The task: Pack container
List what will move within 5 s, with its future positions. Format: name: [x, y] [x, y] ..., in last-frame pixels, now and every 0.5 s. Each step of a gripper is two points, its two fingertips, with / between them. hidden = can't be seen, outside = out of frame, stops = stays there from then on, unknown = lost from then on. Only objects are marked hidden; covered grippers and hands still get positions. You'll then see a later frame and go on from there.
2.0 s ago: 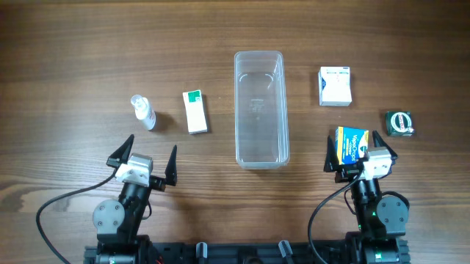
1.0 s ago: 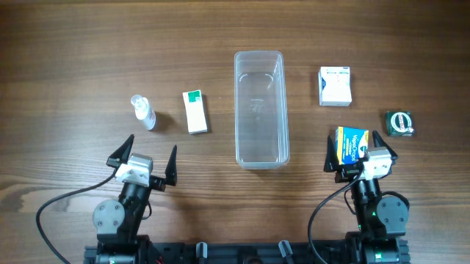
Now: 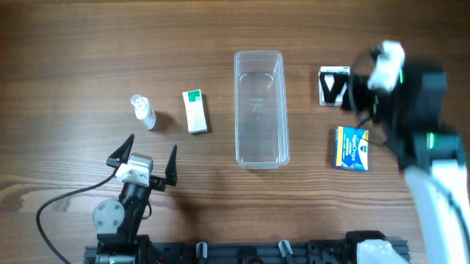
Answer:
white medicine box: [335, 87] [335, 87] [335, 87] [336, 81] [338, 76] [291, 83] [257, 93] [258, 84] [256, 101] [254, 100] [255, 94]
robot's right gripper: [323, 76]/[359, 80] [326, 68]/[361, 67] [322, 86]/[355, 86] [317, 92]/[348, 90] [321, 93]/[345, 93] [252, 93]/[280, 88] [243, 96]/[270, 95] [243, 83]/[269, 83] [250, 93]/[268, 91] [262, 126]/[262, 126] [254, 113]/[255, 113]

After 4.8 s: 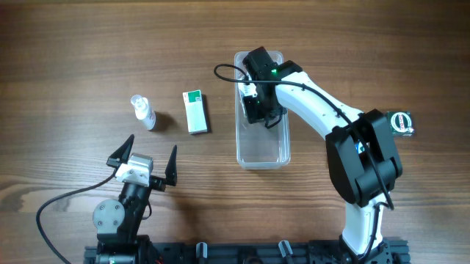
robot's right gripper: [256, 118]/[256, 118] [252, 113]/[252, 113] [265, 89]/[265, 88] [283, 79]/[284, 79] [275, 87]/[275, 87] [273, 95]/[273, 95] [270, 87]/[276, 87] [334, 120]/[377, 123] [330, 142]/[367, 147] [330, 142]/[365, 146] [330, 143]/[363, 148]

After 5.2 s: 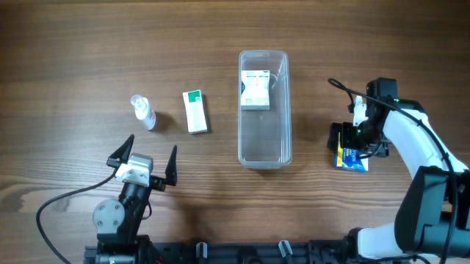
blue and yellow VapoDrops box: [351, 148] [358, 149] [351, 147] [344, 144] [338, 142] [338, 142] [338, 142] [339, 142] [339, 142] [339, 142] [318, 121]
robot's right gripper: [330, 146]/[363, 151] [334, 147]/[367, 151] [318, 140]/[347, 143] [335, 127]/[369, 129] [332, 132]/[366, 132] [319, 141]/[352, 137] [320, 139]/[353, 135] [321, 140]/[354, 135] [320, 143]/[352, 139] [323, 140]/[349, 139] [325, 118]/[350, 117]

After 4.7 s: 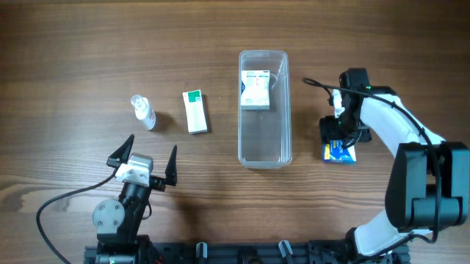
blue and yellow VapoDrops box: [339, 142] [304, 107] [269, 71] [267, 75] [264, 78] [262, 80] [260, 81] stops
robot's right gripper: [324, 141]/[349, 140] [312, 94]/[338, 92] [256, 68]/[283, 65] [249, 74]/[275, 72] [249, 76]/[276, 75] [249, 77]/[275, 76] [245, 81]/[272, 79] [245, 83]/[273, 81] [375, 61]/[412, 80] [404, 90]/[413, 126] [395, 108]/[406, 139]

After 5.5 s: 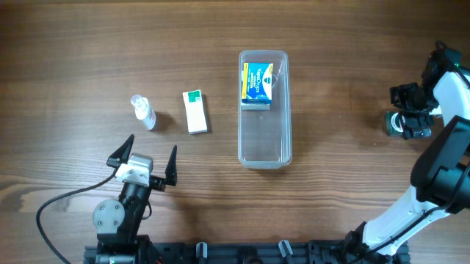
small dark green box with white ring: [399, 123] [399, 123] [399, 123] [399, 123] [399, 123] [398, 124] [388, 104] [367, 65] [335, 93] stops
robot's right gripper: [393, 105]/[402, 136] [395, 105]/[404, 136] [392, 109]/[402, 139] [394, 109]/[404, 139] [392, 109]/[402, 139] [393, 113]/[400, 135] [383, 115]/[391, 134] [324, 43]/[347, 59] [314, 51]/[348, 67] [330, 77]/[346, 107] [326, 79]/[338, 108]

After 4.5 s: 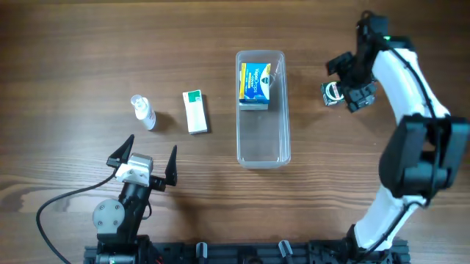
small dark green box with white ring: [335, 93] [335, 93] [336, 95] [337, 97] [321, 81] [294, 63] [273, 77] [255, 88] stops
robot's right gripper: [330, 77]/[346, 107] [326, 79]/[338, 108] [331, 82]/[343, 111] [330, 87]/[341, 114] [331, 90]/[340, 107] [269, 58]/[289, 70] [248, 85]/[274, 83] [240, 82]/[265, 81] [281, 77]/[282, 77] [262, 107]/[263, 107] [255, 114]/[255, 114]

